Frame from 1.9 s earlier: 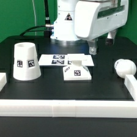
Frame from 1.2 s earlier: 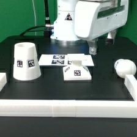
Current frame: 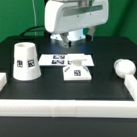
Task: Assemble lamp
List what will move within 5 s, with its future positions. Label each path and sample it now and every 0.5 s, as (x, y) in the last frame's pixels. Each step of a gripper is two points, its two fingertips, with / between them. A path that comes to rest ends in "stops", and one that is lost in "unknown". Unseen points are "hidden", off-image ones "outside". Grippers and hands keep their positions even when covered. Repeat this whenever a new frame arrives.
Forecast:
white lamp base: (77, 68) (77, 68) (77, 68) (77, 68) (77, 69) (76, 69) (77, 70) (88, 78) (101, 84) (114, 90) (118, 91)
white light bulb: (125, 68) (121, 69) (118, 69) (115, 68) (115, 69) (117, 69) (119, 69) (121, 69) stops
gripper: (69, 46)/(87, 41) (62, 48)/(85, 45) (61, 51)/(85, 50) (63, 57)/(86, 55) (64, 60)/(86, 58) (66, 59)/(83, 58) (67, 60)/(84, 58) (76, 68)/(95, 66) (92, 75)/(112, 73) (104, 79)/(126, 77) (108, 81)/(130, 79)

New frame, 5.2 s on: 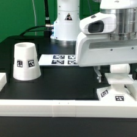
gripper: (105, 81)/(132, 79) (101, 68)/(129, 66) (106, 57)/(132, 56) (108, 59)/(133, 58) (108, 61)/(132, 60) (110, 59)/(134, 57) (109, 61)/(132, 60) (108, 64)/(131, 63) (108, 71)/(130, 70) (109, 72)/(127, 71) (108, 72)/(126, 71)

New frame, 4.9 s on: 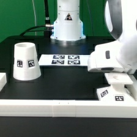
white light bulb: (119, 68) (114, 60) (113, 46) (114, 40) (117, 37) (118, 38) (120, 42) (121, 46) (123, 50) (122, 54) (120, 58)
gripper: (109, 72)/(126, 71) (104, 64)/(123, 62) (103, 53)/(123, 50) (103, 50)/(125, 45) (105, 43)/(129, 38) (108, 39)/(133, 36) (105, 44)/(130, 42) (109, 43)/(134, 42) (114, 48)/outside (112, 53)/(134, 51) (111, 57)/(133, 55)

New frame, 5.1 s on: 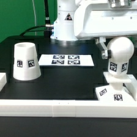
white light bulb: (120, 59) (118, 59) (118, 59) (118, 59) (118, 59) (119, 59) (118, 59) (119, 59) (120, 60) (121, 60) (122, 61)
gripper: (109, 57)/(132, 56) (104, 56)/(132, 54) (105, 44)/(133, 42) (104, 48)/(132, 45) (109, 52)/(135, 46) (104, 55)/(131, 49) (107, 54)/(129, 50) (106, 53)/(132, 51) (108, 52)/(133, 53) (114, 50)/(134, 55) (111, 50)/(136, 54)

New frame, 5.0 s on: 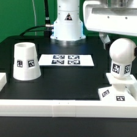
gripper: (111, 50)/(136, 54) (108, 51)/outside (107, 53)/outside (111, 54)/(135, 48) (113, 55)/(129, 47) (121, 57)/(122, 49) (128, 59)/(118, 50) (128, 59)/(116, 51) (125, 59)/(116, 51) (116, 58)/(124, 52) (113, 58)/(128, 53)

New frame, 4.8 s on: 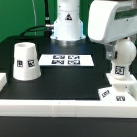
gripper: (114, 58)/(126, 52) (110, 57)/(131, 54) (108, 55)/(134, 56) (110, 54)/(135, 57) (113, 53)/(134, 58) (116, 53)/(135, 59) (111, 54)/outside (110, 56)/outside (111, 58)/outside (116, 59)/(136, 52) (119, 60)/(128, 52)

